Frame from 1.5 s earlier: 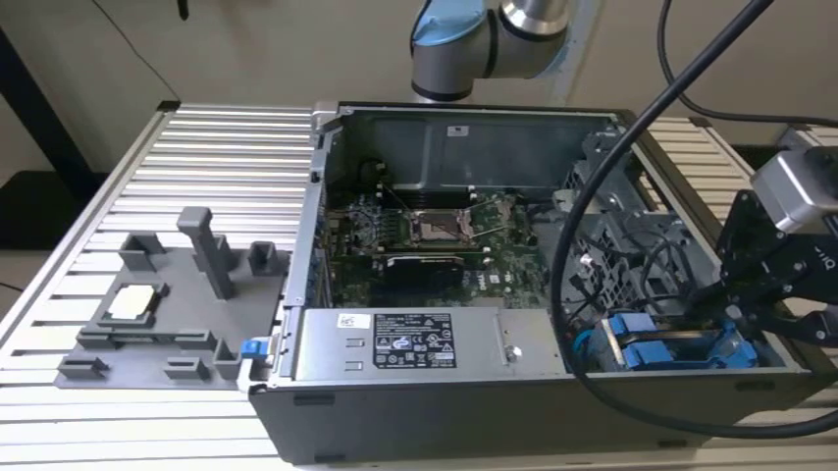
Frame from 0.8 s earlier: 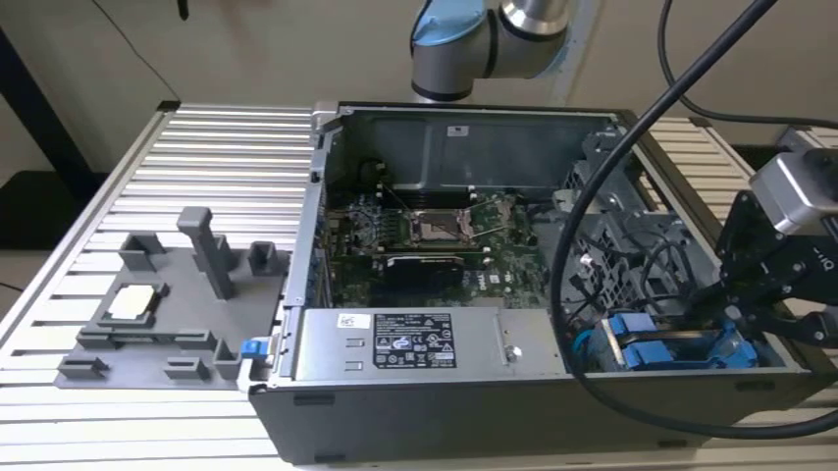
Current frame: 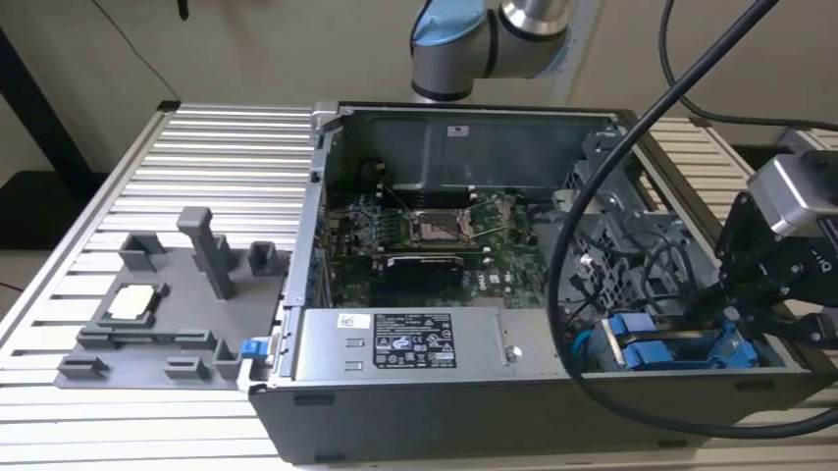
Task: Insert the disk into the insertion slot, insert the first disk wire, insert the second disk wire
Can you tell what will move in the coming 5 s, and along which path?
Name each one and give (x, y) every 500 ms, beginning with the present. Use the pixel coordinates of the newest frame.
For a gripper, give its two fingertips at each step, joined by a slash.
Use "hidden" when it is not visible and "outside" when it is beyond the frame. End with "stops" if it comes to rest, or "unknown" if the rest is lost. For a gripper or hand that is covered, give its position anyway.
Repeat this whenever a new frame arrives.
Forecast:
gripper: (705, 302)/(709, 311) (704, 304)/(708, 314) (703, 305)/(707, 315) (703, 306)/(707, 315) (702, 305)/(707, 316) (703, 301)/(710, 318) (713, 290)/(721, 307) (726, 276)/(735, 294) (737, 266)/(746, 284) (737, 265)/(746, 283) (743, 257)/(752, 275)

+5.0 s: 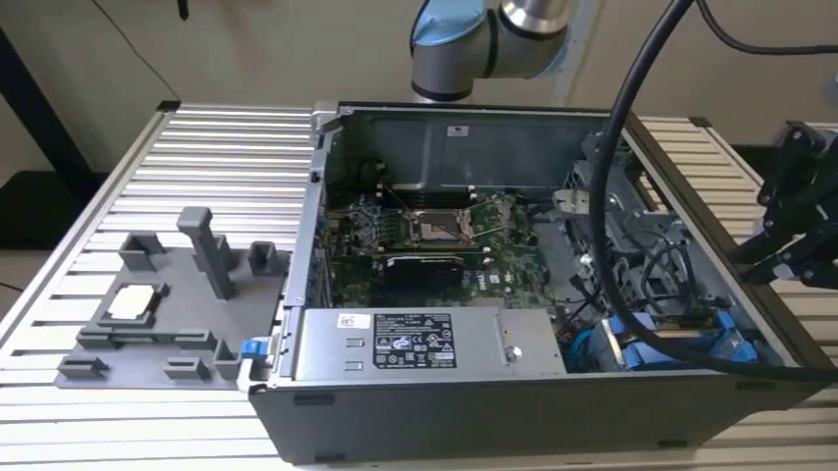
gripper: (743, 257)/(752, 275) (734, 251)/(743, 269) (721, 243)/(730, 260) (705, 233)/(713, 250) (698, 233)/(706, 249) (693, 234)/(701, 250) (685, 234)/(694, 250) (676, 235)/(685, 250) (672, 236)/(681, 251) stops

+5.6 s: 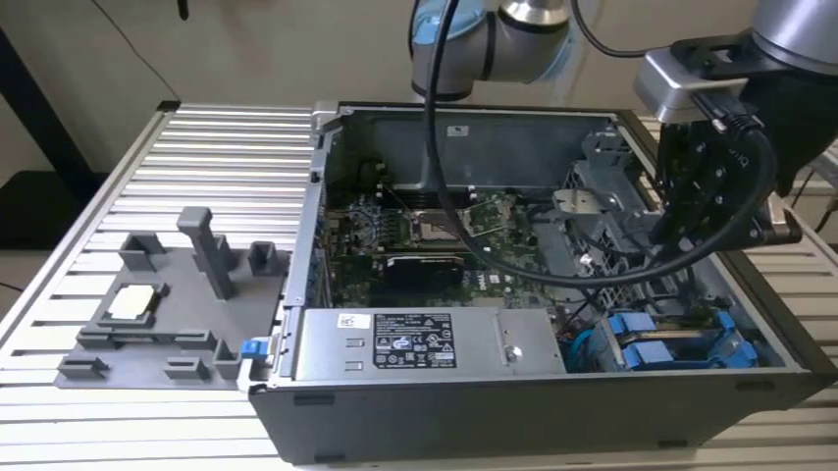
gripper: (661, 240)/(671, 255) (646, 240)/(655, 255) (631, 240)/(640, 255) (625, 242)/(634, 257) (622, 246)/(630, 260) (620, 248)/(628, 262) stops

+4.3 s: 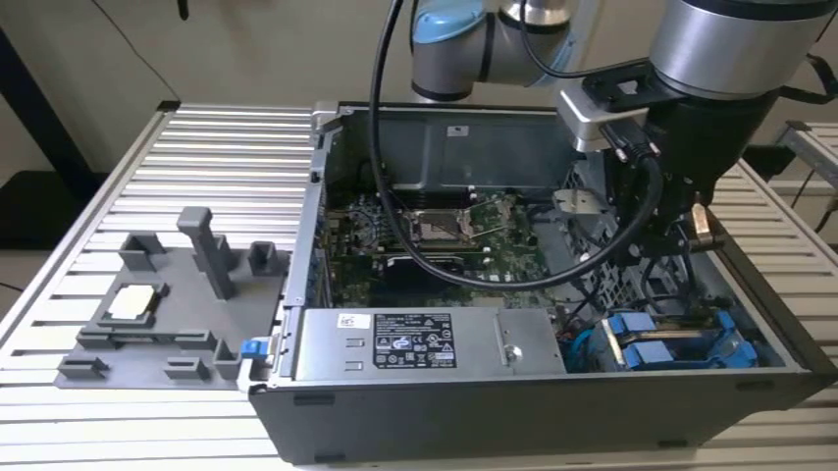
gripper: (622, 253)/(626, 259) (622, 253)/(625, 258) (622, 253)/(625, 258) (622, 254)/(626, 259) (626, 263)/(629, 269) (626, 264)/(630, 269) (628, 266)/(632, 272) (636, 276)/(639, 281) (647, 286)/(650, 291) (659, 294)/(662, 300) (669, 297)/(673, 303)

